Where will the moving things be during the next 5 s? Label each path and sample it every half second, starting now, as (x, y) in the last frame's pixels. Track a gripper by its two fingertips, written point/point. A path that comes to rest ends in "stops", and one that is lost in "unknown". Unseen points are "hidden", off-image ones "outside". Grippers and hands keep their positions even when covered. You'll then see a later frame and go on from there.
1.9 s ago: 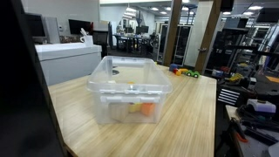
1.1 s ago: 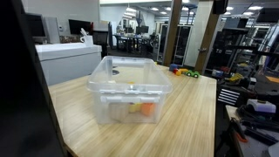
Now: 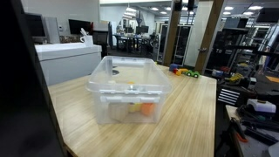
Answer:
gripper: (191, 10)/(179, 11) (179, 10)/(167, 11) (178, 9)/(165, 10) (174, 19)/(163, 22) (174, 32)/(164, 37) (172, 39)/(161, 43) (172, 39)/(161, 44) (172, 39)/(161, 44) (168, 41)/(157, 45) (163, 45)/(151, 46) (167, 48)/(156, 49)

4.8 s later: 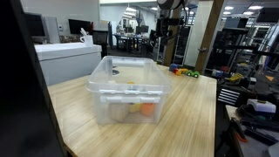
yellow toy brick: (154, 64) (154, 64) (154, 64) (154, 64) (154, 64) (154, 64) (154, 64) (154, 64) (153, 61) (146, 47) (134, 38)
gripper: (165, 45)/(154, 46) (169, 52)/(158, 54) (167, 58)/(157, 59) (163, 60)/(153, 62) (160, 60)/(151, 62) (157, 62)/(148, 64) (161, 62)/(152, 64) (159, 64)/(152, 66) (155, 64)/(152, 65) (149, 47)/(145, 48) (133, 36)/(128, 36)

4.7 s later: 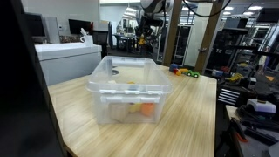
yellow toy brick: (142, 41) (130, 37) (138, 44) (144, 50) (144, 60) (143, 84) stops
gripper: (143, 42)/(139, 42) (130, 37)/(126, 36) (138, 45)/(136, 44) (144, 52)/(142, 51) (145, 54)/(143, 53) (145, 48)/(142, 46) (149, 42)/(142, 41) (161, 43)/(152, 43) (173, 43)/(163, 44) (171, 44)/(161, 44) (174, 46)/(164, 46)

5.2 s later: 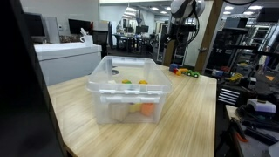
blue block: (174, 68) (174, 68) (174, 68) (174, 68) (173, 68) (172, 67) (173, 67) (167, 50) (165, 50) (162, 50) (160, 50)
gripper: (176, 47)/(166, 48) (179, 54)/(170, 55) (182, 60)/(173, 62) (182, 66)/(174, 68) (177, 67)/(169, 70) (176, 66)/(168, 68) (176, 66)/(170, 68) (172, 57)/(166, 59) (167, 44)/(161, 44) (168, 45)/(166, 45) (165, 50)/(164, 51)

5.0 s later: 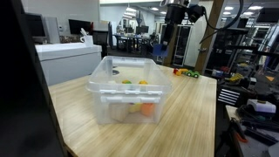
blue block: (160, 50) (148, 52) (137, 78) (136, 83) stops
green toy car: (192, 74) (192, 74) (192, 74) (192, 74) (192, 74) (192, 74) (192, 74) (192, 74) (192, 74) (193, 74) (198, 75)
gripper: (165, 50)/(164, 51) (154, 53)/(152, 54) (150, 48)/(145, 49) (158, 43)/(151, 44) (173, 49)/(165, 51) (184, 56)/(175, 59) (184, 60)/(176, 64) (183, 63)/(175, 67) (181, 67)/(173, 70) (182, 68)/(174, 72) (180, 70)/(176, 72)

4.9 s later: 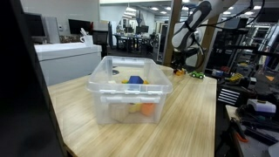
small red block: (176, 71) (175, 70) (172, 58) (167, 45) (167, 44) (166, 48) (153, 55) (145, 60) hidden hidden hidden
gripper: (180, 70)/(176, 72) (180, 70)/(176, 72) (176, 59)/(171, 61) (170, 44)/(166, 45) (171, 44)/(169, 45) (171, 48)/(171, 48) (158, 54)/(157, 55) (148, 57)/(144, 60) (150, 39)/(143, 40) (162, 39)/(154, 40) (177, 44)/(169, 45)

